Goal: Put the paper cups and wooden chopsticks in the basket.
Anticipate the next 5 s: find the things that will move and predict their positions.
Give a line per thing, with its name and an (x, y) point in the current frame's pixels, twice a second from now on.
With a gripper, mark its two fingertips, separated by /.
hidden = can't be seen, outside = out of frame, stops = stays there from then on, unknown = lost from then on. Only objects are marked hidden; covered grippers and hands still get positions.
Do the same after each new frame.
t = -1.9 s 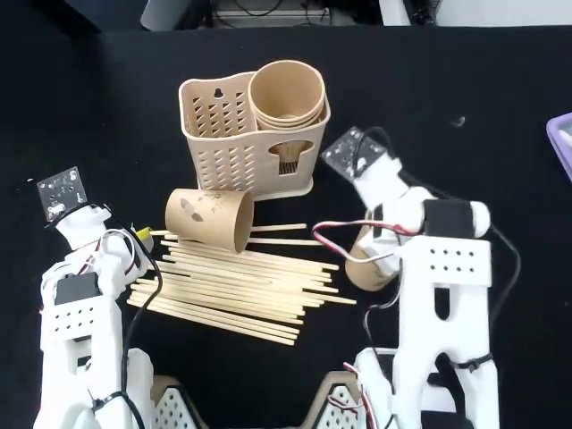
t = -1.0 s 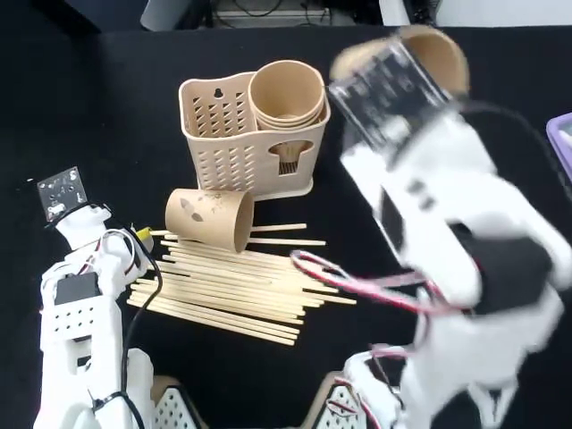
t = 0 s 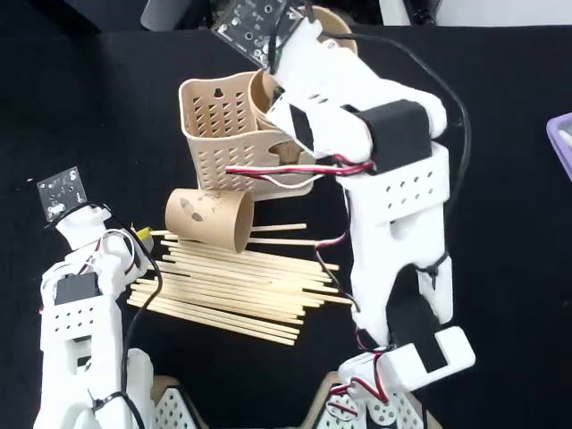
brown paper cup: (314, 53) (296, 76) (287, 92) stops
brown paper cup with leaf print: (210, 219) (210, 219) (210, 219) (210, 219) (210, 219) (208, 219) (202, 223) (204, 222) (205, 219) (206, 217) (227, 223)
right gripper: (302, 63)/(316, 55) (279, 82)/(298, 72) (260, 109)/(285, 94) (240, 168)/(265, 150) (231, 218)/(254, 197) (225, 243)/(245, 220) (220, 249)/(240, 225) (225, 248)/(245, 225) (214, 246)/(236, 225) (221, 240)/(233, 227) (234, 243)/(246, 231)

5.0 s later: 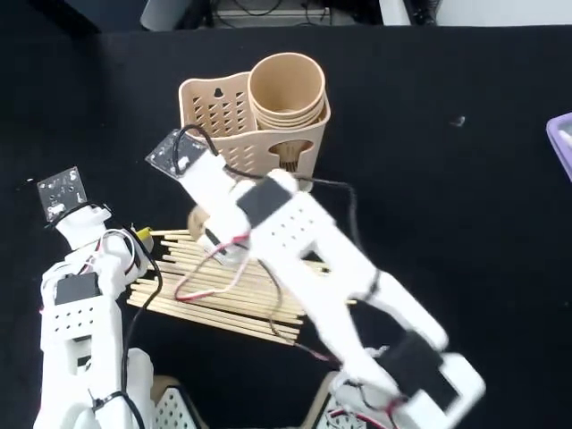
brown paper cup with leaf print: (229, 223) (275, 138) (321, 53) (299, 66) (288, 88) stops
left gripper: (149, 230)/(134, 227) (149, 230)/(134, 227) (149, 230)/(134, 227) (149, 230)/(134, 227) (149, 230)/(134, 227) (149, 230)/(134, 227) (149, 230)/(134, 227) (149, 230)/(134, 227) (159, 239)/(140, 236) (177, 286)/(160, 271) (190, 326)/(178, 302)
right gripper: (235, 243)/(247, 231) (269, 161)/(282, 150) (303, 79)/(317, 69) (282, 86)/(297, 76) (265, 79)/(279, 62) (269, 93)/(287, 79) (275, 98)/(295, 87) (287, 90)/(304, 82) (334, 162)/(350, 156) (369, 223)/(384, 220) (374, 235)/(389, 233)

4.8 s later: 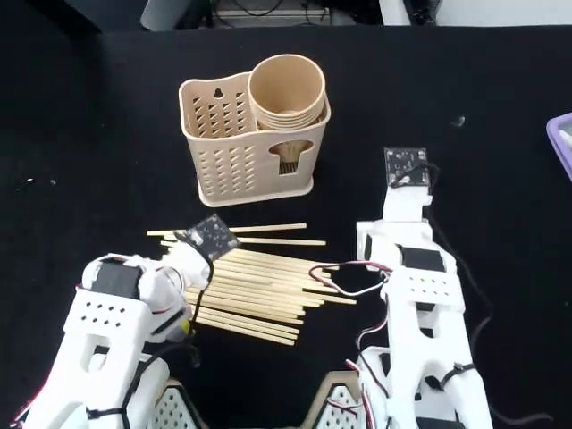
wooden chopstick: (211, 323) (211, 323) (212, 310) (211, 281) (212, 265) (179, 186) (145, 99) (162, 80) (204, 90) (208, 121) (213, 152)
wooden chopstick: (214, 317) (214, 317) (214, 306) (212, 277) (212, 262) (178, 182) (147, 96) (165, 77) (205, 88) (209, 103) (214, 118)
left gripper: (188, 327)/(174, 301) (193, 324)/(182, 302) (193, 314)/(187, 300) (187, 300)/(182, 291) (182, 287)/(176, 279) (158, 218)/(150, 210) (149, 112)/(135, 113) (177, 77)/(160, 82) (217, 90)/(201, 92) (162, 160)/(147, 158) (107, 229)/(92, 224)
right gripper: (374, 234)/(389, 232) (374, 235)/(389, 233) (374, 236)/(389, 234) (374, 236)/(389, 234) (374, 237)/(389, 235) (375, 236)/(389, 235) (375, 236)/(390, 235) (375, 236)/(390, 235) (375, 236)/(390, 235) (366, 243)/(384, 233) (357, 250)/(378, 231)

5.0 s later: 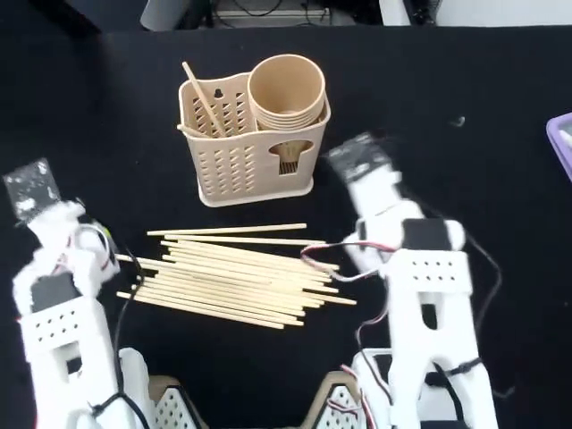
wooden chopstick: (273, 288) (261, 273) (249, 257) (258, 236) (253, 170) (223, 100) (214, 117) (211, 121) stops
wooden chopstick: (248, 267) (244, 258) (240, 249) (245, 240) (252, 234) stops
wooden chopstick: (258, 255) (258, 256) (257, 258) (256, 257) (256, 256) (256, 256) (256, 256) (256, 256) (256, 256) (251, 255) (249, 240)
wooden chopstick: (256, 279) (254, 273) (253, 268) (252, 265) (252, 265) (252, 265) (252, 265) (252, 265) (252, 265) (255, 262) (276, 262)
wooden chopstick: (193, 269) (193, 260) (193, 250) (193, 248) (193, 248) (193, 248) (193, 248) (193, 248) (193, 248) (192, 255) (193, 256)
left gripper: (107, 229)/(92, 224) (111, 238)/(97, 234) (115, 247)/(102, 243) stops
right gripper: (357, 250)/(378, 231) (333, 268)/(348, 252) (308, 285)/(318, 274) (298, 269)/(308, 260) (268, 186)/(280, 178) (216, 92)/(232, 90) (204, 85)/(222, 90) (235, 162)/(255, 156) (278, 259)/(298, 237) (290, 278)/(302, 261) (296, 270)/(307, 258)

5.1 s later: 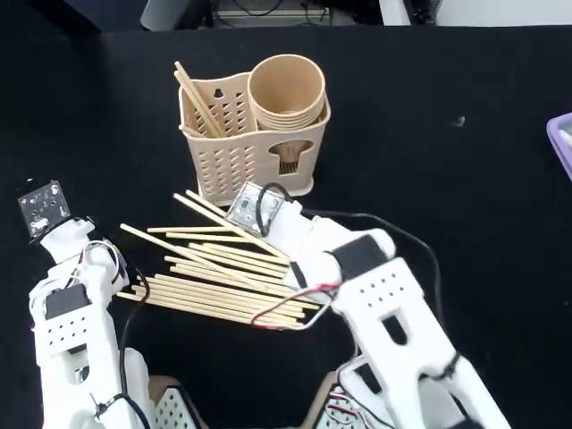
wooden chopstick: (252, 236) (251, 241) (250, 243) (236, 244) (237, 236) (247, 227) (248, 223) (248, 222) (251, 213) stops
wooden chopstick: (248, 237) (275, 258) (285, 268) (275, 263) (301, 250) (332, 251) (325, 262) (318, 267) (341, 261) (344, 257) (350, 264)
wooden chopstick: (282, 262) (283, 267) (282, 270) (273, 266) (301, 250) (323, 257) (322, 255) (319, 257) (334, 258) (341, 261) (347, 268)
right gripper: (298, 268)/(308, 257) (317, 286)/(332, 267) (318, 294)/(333, 273) (309, 285)/(320, 272) (311, 259)/(322, 248) (352, 280)/(366, 262) (335, 288)/(352, 264) (320, 289)/(337, 264) (340, 271)/(352, 258) (346, 271)/(357, 260) (349, 273)/(358, 265)

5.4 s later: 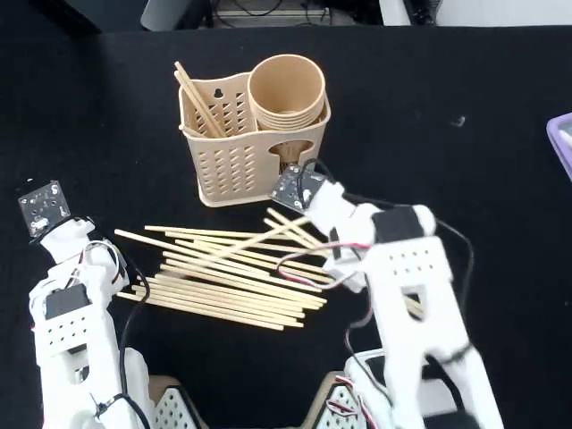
wooden chopstick: (236, 248) (258, 266) (269, 275) (266, 284) stops
wooden chopstick: (346, 261) (349, 232) (296, 197) (230, 82) (205, 49) (195, 50) (207, 91) (215, 113) stops
wooden chopstick: (343, 269) (344, 239) (288, 193) (266, 264) (201, 319) (174, 338) stops
left gripper: (116, 250)/(105, 247) (116, 250)/(105, 247) (116, 250)/(105, 247) (116, 250)/(105, 247) (116, 250)/(105, 247) (116, 250)/(105, 247) (116, 250)/(105, 247) (73, 271)/(62, 269) (21, 295)/(11, 295) (80, 280)/(69, 277) (145, 275)/(133, 269)
right gripper: (344, 272)/(353, 261) (337, 240)/(348, 228) (283, 200)/(301, 189) (213, 66)/(230, 60) (190, 32)/(206, 25) (184, 38)/(199, 32) (201, 80)/(223, 70) (193, 180)/(215, 164) (175, 283)/(191, 261) (247, 250)/(266, 232) (330, 224)/(352, 212)

